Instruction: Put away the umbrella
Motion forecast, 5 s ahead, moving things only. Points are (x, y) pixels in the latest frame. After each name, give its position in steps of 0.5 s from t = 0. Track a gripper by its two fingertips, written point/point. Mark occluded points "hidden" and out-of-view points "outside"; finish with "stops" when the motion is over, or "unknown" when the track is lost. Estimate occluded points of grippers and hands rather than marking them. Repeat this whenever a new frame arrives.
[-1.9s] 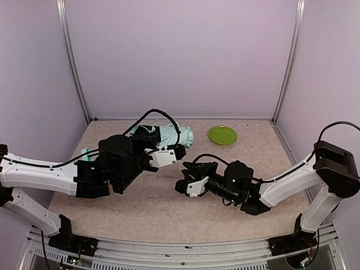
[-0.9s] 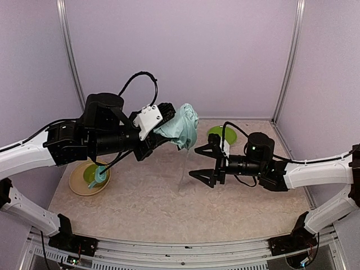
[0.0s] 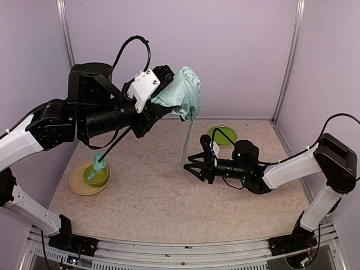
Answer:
mint green folding umbrella: (156, 113) (156, 113) (153, 112) (142, 113) (161, 146) (169, 166) (176, 166) (182, 171) (179, 183) (146, 150) (128, 127)
robot's left gripper: (165, 98)/(171, 107) (165, 98)/(172, 107) (167, 99)/(173, 109) (148, 97)/(152, 104) (175, 145)/(174, 156) (191, 173)/(189, 183) (193, 167)/(192, 174) (195, 169)/(194, 174) (197, 182)/(195, 193) (175, 163)/(177, 173) (120, 97)/(127, 101)
robot's right gripper: (185, 166)/(189, 159) (181, 169)/(187, 160) (183, 165)/(183, 165) (185, 187)/(185, 187) (188, 147)/(188, 146) (184, 101)/(184, 100) (193, 88)/(193, 88) (182, 97)/(182, 96) (188, 90)/(188, 89) (204, 85)/(204, 85) (191, 168)/(191, 168)

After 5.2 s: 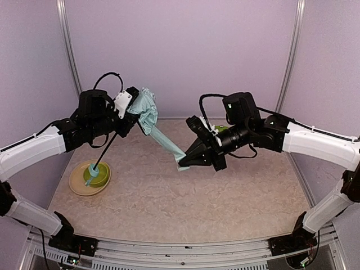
mint green folding umbrella: (128, 127) (155, 149) (166, 168) (169, 190) (170, 206) (169, 202) (169, 196) (169, 196) (164, 179) (159, 160) (154, 144)
robot's left gripper: (131, 111)/(137, 116) (166, 140)/(169, 147) (187, 157)/(189, 167) (187, 194)/(185, 202) (184, 205)/(181, 212) (183, 202)/(179, 208) (184, 197)/(180, 203) (184, 196)/(179, 202) (184, 196)/(181, 203) (183, 181)/(182, 189) (160, 130)/(165, 136)
robot's right gripper: (180, 164)/(180, 164) (193, 95)/(193, 94) (187, 95)/(187, 95) (199, 158)/(200, 158) (207, 175)/(209, 176) (203, 196)/(200, 184) (192, 208)/(187, 193) (182, 199)/(180, 189) (184, 176)/(184, 176) (202, 149)/(202, 149) (180, 174)/(180, 174)

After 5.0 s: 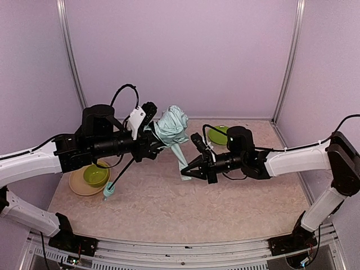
mint green folding umbrella: (154, 143) (157, 154) (160, 172) (162, 184) (168, 201) (176, 218) (162, 209) (160, 208) (160, 208) (155, 207) (156, 204)
robot's left gripper: (160, 131)/(165, 137) (165, 137)/(170, 143) (174, 162)/(178, 170) (185, 178)/(187, 186) (188, 198)/(188, 205) (191, 217)/(191, 224) (177, 203)/(178, 210) (174, 200)/(174, 208) (175, 202)/(174, 210) (167, 193)/(169, 209) (158, 172)/(166, 200)
robot's right gripper: (182, 173)/(182, 173) (174, 162)/(174, 162) (184, 160)/(184, 160) (189, 174)/(189, 174) (194, 192)/(195, 193) (192, 170)/(193, 172) (201, 166)/(206, 164) (187, 192)/(190, 181) (184, 211)/(186, 199) (181, 210)/(182, 204) (183, 204)/(184, 197)

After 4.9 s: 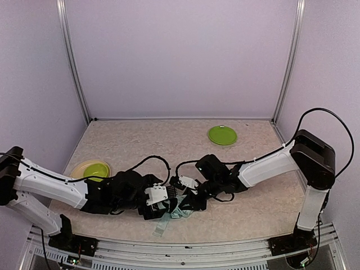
mint green folding umbrella: (155, 206) (158, 200) (159, 198) (158, 197) (159, 194) (160, 187) (164, 177) (172, 157) (172, 151) (172, 153) (173, 154)
robot's left gripper: (162, 182)/(168, 208) (153, 166)/(162, 188) (164, 184)/(169, 205) (168, 183)/(170, 204) (170, 195)/(170, 198) (169, 188)/(171, 193) (172, 173)/(174, 178) (181, 149)/(183, 155) (182, 144)/(183, 151) (182, 149)/(183, 156) (183, 152)/(184, 159)
robot's right gripper: (181, 208)/(182, 201) (189, 203)/(189, 195) (185, 196)/(184, 188) (184, 196)/(182, 188) (186, 192)/(185, 184) (193, 187)/(194, 171) (202, 177)/(211, 159) (208, 173)/(211, 162) (196, 178)/(190, 162) (191, 178)/(187, 164) (188, 167)/(185, 162)

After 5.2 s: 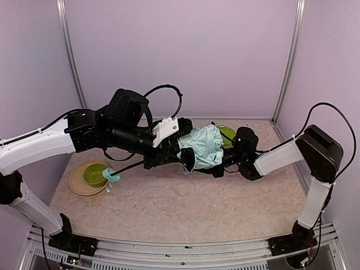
mint green folding umbrella: (173, 155) (170, 156) (156, 134) (158, 146) (161, 158) (164, 177) (167, 196) (168, 207) (170, 215) (170, 204) (167, 182)
robot's left gripper: (183, 152)/(184, 159) (180, 153)/(182, 160) (160, 124)/(164, 130) (155, 136)/(158, 141) (177, 155)/(180, 161) (184, 169)/(187, 175) (176, 183)/(177, 190) (175, 200)/(174, 206) (179, 205)/(177, 211) (177, 207)/(176, 213) (176, 180)/(177, 187)
robot's right gripper: (188, 167)/(188, 167) (206, 133)/(206, 133) (196, 151)/(196, 151) (188, 161)/(188, 161) (190, 141)/(190, 141) (192, 143)/(192, 143) (188, 172)/(188, 172) (185, 196)/(185, 196) (182, 195)/(186, 194) (186, 184)/(191, 182) (199, 151)/(204, 144)

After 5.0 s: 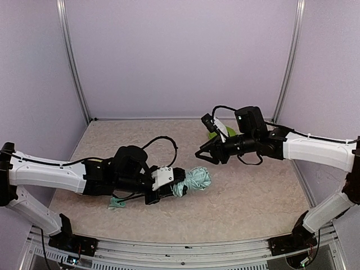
mint green folding umbrella: (168, 186) (158, 144) (159, 145) (164, 148) (168, 151) (197, 131) (215, 160) (227, 160) (256, 148) (267, 163) (267, 171)
robot's left gripper: (177, 185)/(178, 192) (167, 143)/(169, 150) (170, 145)/(171, 153) (173, 148)/(175, 156) (176, 148)/(177, 158) (146, 144)/(159, 168) (136, 134)/(151, 157) (138, 135)/(153, 158) (137, 132)/(154, 154) (139, 135)/(155, 156) (134, 133)/(152, 151)
robot's right gripper: (197, 155)/(202, 149) (196, 151)/(197, 126) (170, 138)/(170, 109) (159, 148)/(156, 127) (159, 142)/(158, 134) (192, 110)/(196, 105) (216, 91)/(222, 87) (217, 171)/(221, 168) (254, 129)/(260, 128) (260, 153)/(265, 153) (262, 135)/(279, 134)

